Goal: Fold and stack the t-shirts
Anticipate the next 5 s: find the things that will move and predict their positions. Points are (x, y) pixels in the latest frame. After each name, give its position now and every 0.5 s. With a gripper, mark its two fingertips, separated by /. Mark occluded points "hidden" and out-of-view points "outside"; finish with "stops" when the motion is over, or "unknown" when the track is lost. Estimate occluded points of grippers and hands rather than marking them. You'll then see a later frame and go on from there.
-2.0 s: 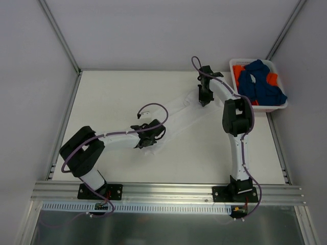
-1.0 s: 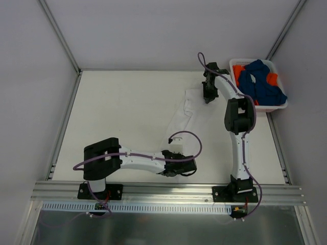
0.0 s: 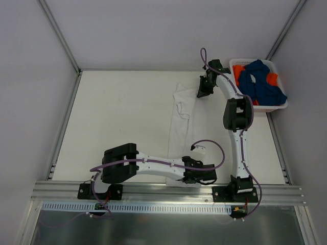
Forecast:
robot's left gripper: (191, 176)/(192, 176) (179, 155)/(197, 161) (153, 129)/(174, 131) (155, 153)/(172, 159) (165, 169)/(179, 175) (168, 174)/(182, 181) (167, 174)/(180, 180) (167, 174)/(181, 180) (167, 175)/(178, 179) (174, 176)/(180, 179) (176, 177)/(177, 178)
robot's right gripper: (198, 97)/(199, 97) (190, 88)/(199, 90) (210, 73)/(225, 73) (208, 143)/(222, 146) (209, 163)/(222, 167) (203, 170)/(216, 174) (199, 168)/(213, 171) (194, 169)/(208, 171) (201, 174)/(205, 174) (201, 175)/(204, 175) (202, 174)/(202, 174)

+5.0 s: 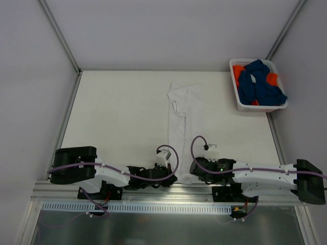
white t-shirt: (186, 133) (186, 125) (186, 117) (185, 111) (185, 108) (185, 107) (185, 107) (185, 107) (185, 107) (186, 106) (186, 104)
robot's left gripper: (176, 177)/(177, 178) (176, 158)/(176, 158) (172, 141)/(173, 141) (173, 121)/(174, 121) (173, 111)/(174, 111) (167, 103)/(183, 105) (163, 90)/(179, 92) (175, 113)/(176, 113) (179, 122)/(180, 122) stops
robot's right gripper: (202, 174)/(202, 174) (196, 160)/(196, 160) (198, 145)/(198, 145) (196, 125)/(196, 125) (195, 111)/(195, 111) (190, 103)/(207, 101) (198, 93)/(216, 93) (194, 111)/(194, 111) (183, 109)/(183, 109) (180, 104)/(180, 104) (183, 94)/(183, 94)

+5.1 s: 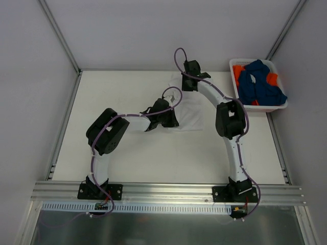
white t-shirt: (186, 103) (186, 102) (186, 102) (186, 102) (186, 102) (186, 102) (186, 102) (186, 102) (186, 107) (185, 121) (185, 121)
robot's left gripper: (178, 124)/(179, 124) (174, 111)/(177, 111) (163, 127)/(176, 130) (165, 129)/(178, 131) (165, 127)/(178, 129) (165, 125)/(178, 127) (165, 124)/(178, 126) (170, 124)/(174, 125) (171, 125)/(172, 125) (169, 143)/(169, 143) (168, 144)/(169, 144)
robot's right gripper: (185, 90)/(185, 90) (192, 84)/(202, 84) (193, 127)/(209, 129) (192, 126)/(207, 130) (190, 127)/(204, 133) (188, 125)/(202, 130) (188, 124)/(203, 129) (190, 123)/(199, 126) (193, 126)/(193, 126) (191, 145)/(191, 145) (192, 143)/(193, 143)

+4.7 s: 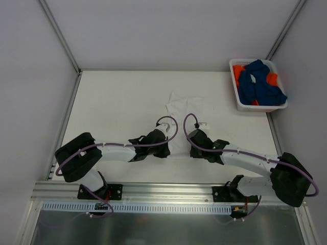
white t-shirt: (184, 127) (186, 117) (188, 105) (188, 97) (189, 92) (189, 86) (191, 84) stops
robot's left gripper: (169, 152)/(169, 152) (170, 132)/(171, 132) (171, 112)/(172, 112) (173, 106)/(174, 106) (172, 105)/(173, 105) (175, 83)/(176, 83) (170, 77)/(183, 77) (174, 69)/(188, 71) (190, 63)/(190, 64) (185, 90)/(185, 90) (184, 84)/(185, 84)
robot's right gripper: (192, 152)/(192, 152) (192, 134)/(192, 134) (197, 116)/(197, 116) (197, 110)/(198, 110) (197, 107)/(198, 107) (198, 88)/(199, 88) (196, 75)/(211, 78) (199, 81)/(215, 82) (208, 60)/(208, 60) (196, 92)/(196, 92) (194, 89)/(194, 89)

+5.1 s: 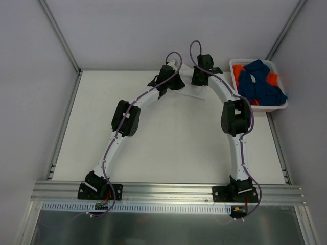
white t-shirt: (191, 84) (191, 84) (191, 84) (191, 84) (191, 84) (191, 84) (189, 87) (187, 91) (184, 107) (184, 125) (184, 134)
robot's left gripper: (184, 85)/(184, 85) (182, 86)/(183, 86) (182, 91)/(183, 91) (180, 89)/(181, 89) (182, 64)/(182, 64) (182, 84)/(183, 84) (183, 88)/(183, 87) (180, 97)/(181, 97) (175, 116)/(176, 116) (172, 138)/(173, 138) (165, 142)/(167, 142)
robot's right gripper: (194, 84)/(194, 84) (194, 80)/(194, 80) (199, 75)/(199, 75) (191, 66)/(203, 68) (203, 53)/(203, 53) (192, 87)/(192, 87) (190, 92)/(190, 92) (187, 99)/(187, 99) (183, 119)/(183, 119) (178, 143)/(178, 143) (182, 149)/(182, 149)

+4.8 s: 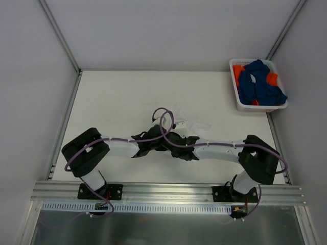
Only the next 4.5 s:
robot's left gripper: (170, 145)/(171, 145) (156, 123)/(174, 126) (163, 123)/(179, 128) (160, 122)/(176, 127) (160, 122)/(175, 126) (171, 119)/(172, 119) (181, 113)/(183, 113) (188, 111)/(189, 111) (195, 109)/(196, 109) (186, 113)/(187, 114)
robot's right gripper: (178, 151)/(178, 151) (177, 136)/(193, 133) (183, 136)/(200, 134) (185, 141)/(197, 141) (187, 143)/(189, 143) (191, 141)/(191, 141) (197, 139)/(198, 139) (204, 137)/(205, 137) (205, 136)/(207, 136) (192, 132)/(194, 132)

